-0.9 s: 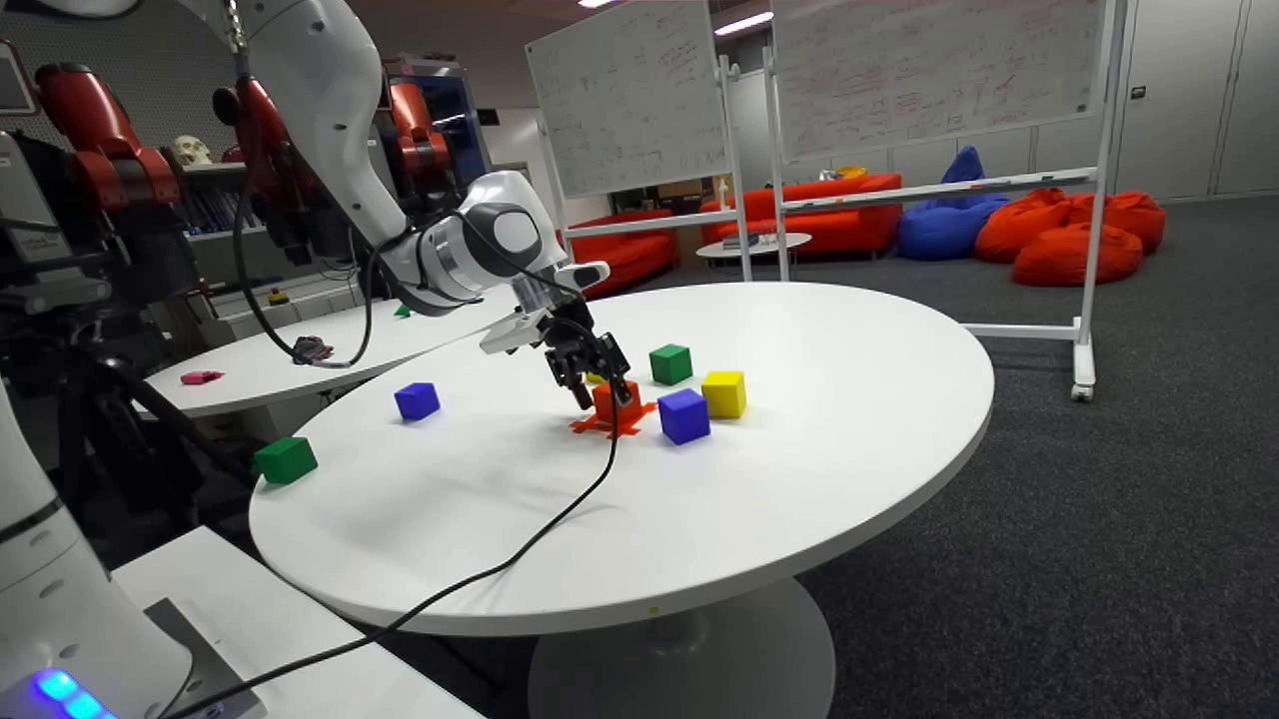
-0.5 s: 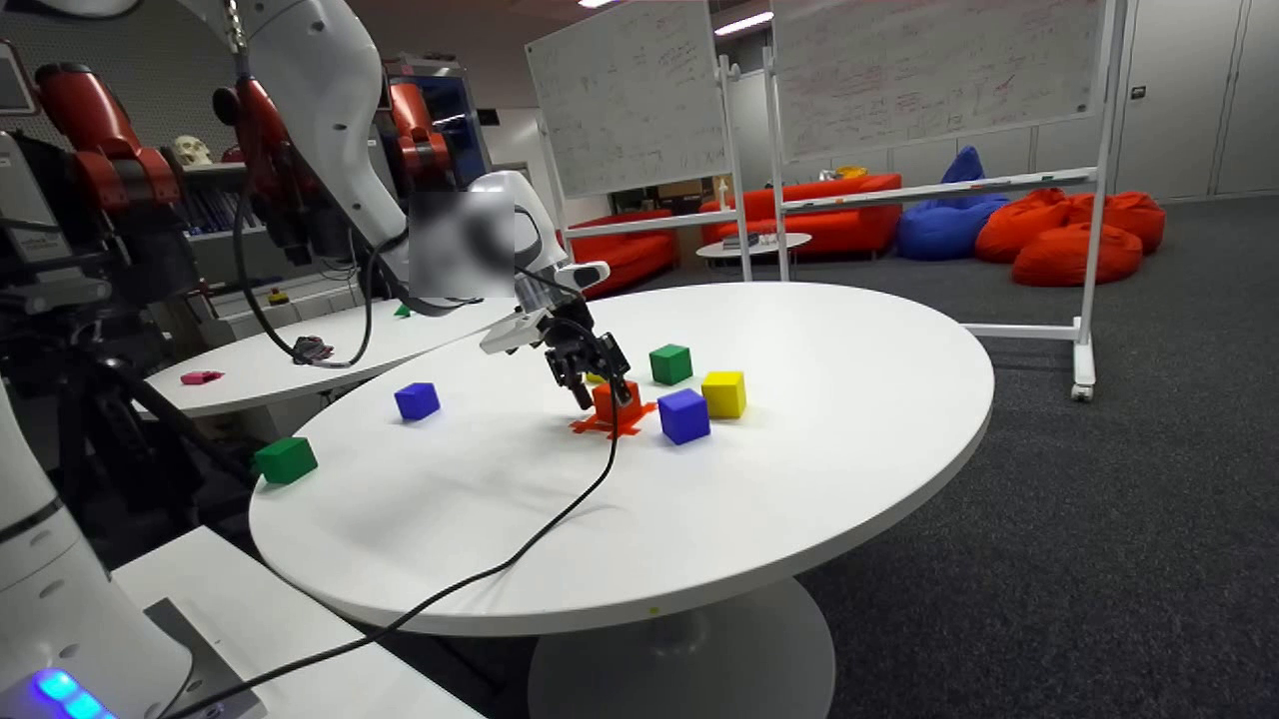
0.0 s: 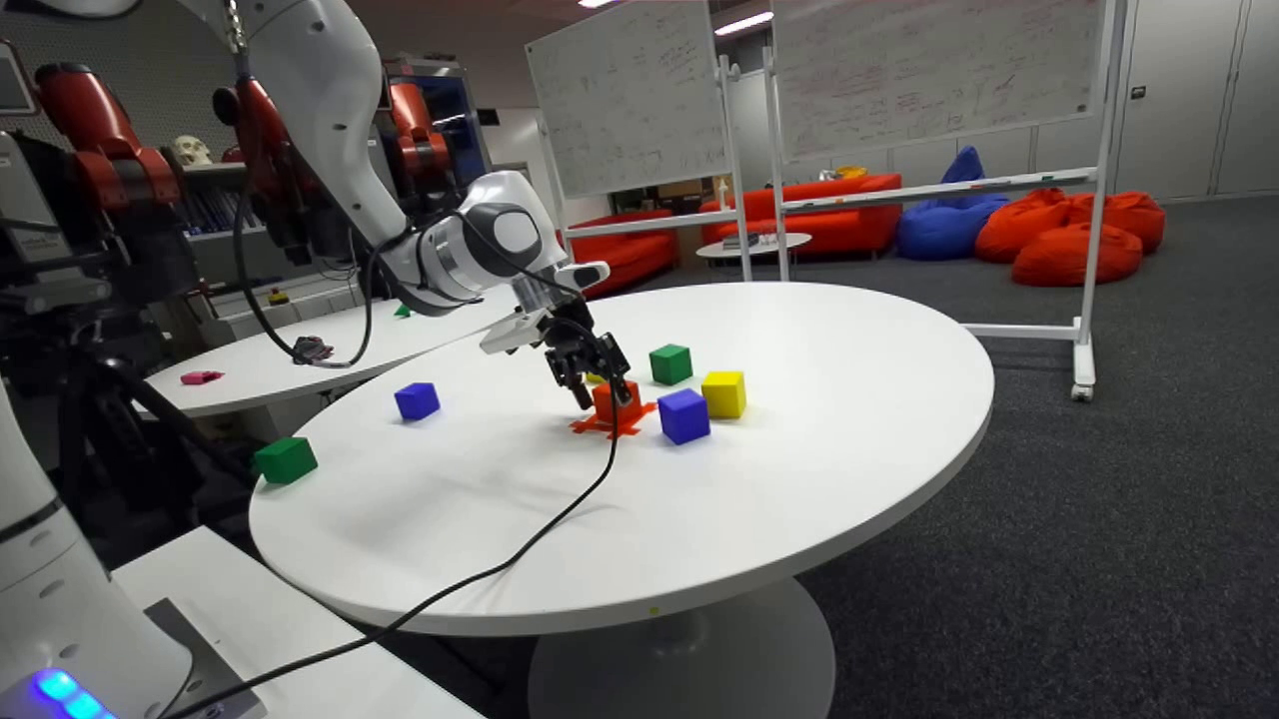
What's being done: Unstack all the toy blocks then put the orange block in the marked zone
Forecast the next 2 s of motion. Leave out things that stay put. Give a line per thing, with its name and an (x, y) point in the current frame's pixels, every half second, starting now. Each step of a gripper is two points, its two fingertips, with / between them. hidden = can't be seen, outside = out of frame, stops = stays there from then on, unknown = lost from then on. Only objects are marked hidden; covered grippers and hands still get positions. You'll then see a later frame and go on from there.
gripper: (627, 403)/(590, 407) (627, 404)/(590, 407) (630, 381)/(593, 388) (604, 332)/(571, 348) (596, 327)/(565, 344)

